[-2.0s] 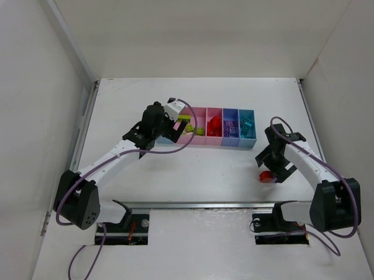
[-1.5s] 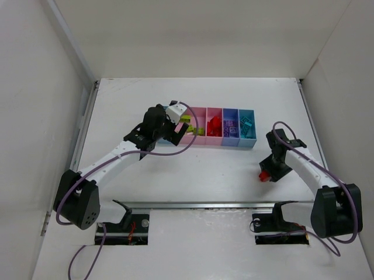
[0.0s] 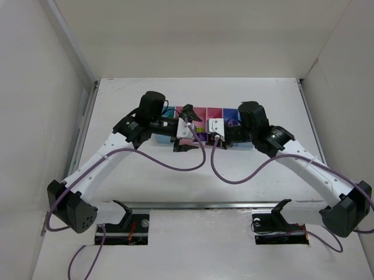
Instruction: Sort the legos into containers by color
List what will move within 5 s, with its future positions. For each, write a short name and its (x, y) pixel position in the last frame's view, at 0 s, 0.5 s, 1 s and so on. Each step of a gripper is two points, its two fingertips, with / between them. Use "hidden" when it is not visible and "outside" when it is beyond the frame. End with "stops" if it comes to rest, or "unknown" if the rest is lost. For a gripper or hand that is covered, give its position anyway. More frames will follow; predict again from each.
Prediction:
rounded red lego: (210, 139) hidden hidden (216, 112) (219, 112) hidden hidden hidden hidden (217, 113) (217, 113)
rounded purple lego: (202, 138) (205, 135) (206, 120) (206, 104) (199, 98) (203, 100) (223, 111) (235, 118) (232, 129) stops
robot's left gripper: (202, 121)/(199, 147) (203, 131)/(202, 139) (212, 119)/(212, 126) (200, 105)/(203, 110) (197, 100)/(200, 105) (196, 101)/(200, 106) (215, 103)/(219, 108) (231, 122)/(234, 126) (228, 120)/(237, 134) (189, 75)/(208, 85) (127, 98)/(150, 102)
robot's right gripper: (205, 143)/(205, 134) (203, 138)/(203, 129) (217, 127)/(219, 119) (222, 118)/(226, 113) (219, 118)/(223, 114) (210, 122)/(223, 111) (240, 94)/(260, 87) (262, 98)/(285, 96) (262, 98)/(285, 95) (293, 93)/(316, 100) (305, 122)/(322, 134)

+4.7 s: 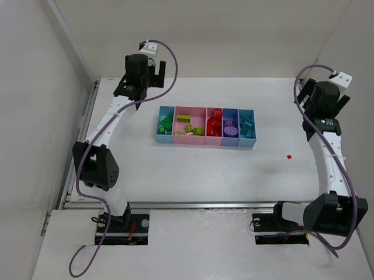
tiny red lego: (289, 157) (289, 157) (289, 157) (288, 156) (286, 155) (282, 152) hidden hidden hidden hidden hidden
robot's left gripper: (138, 73)/(161, 77) (124, 109)/(146, 113) (121, 109)/(144, 112) (117, 110)/(140, 112) (116, 111)/(139, 112) (116, 111)/(139, 112) (116, 111)/(139, 112) (116, 111)/(139, 112) (115, 110)/(138, 112) (114, 109)/(137, 111) (111, 110)/(135, 110)
robot's right gripper: (307, 97)/(328, 108) (293, 143)/(308, 153) (286, 152)/(295, 160) (286, 150)/(292, 158) (285, 153)/(288, 156) (284, 153)/(286, 155) (257, 114)/(259, 115) (215, 118)/(218, 117) (211, 120)/(222, 120) (260, 95)/(277, 103) (310, 95)/(326, 113)

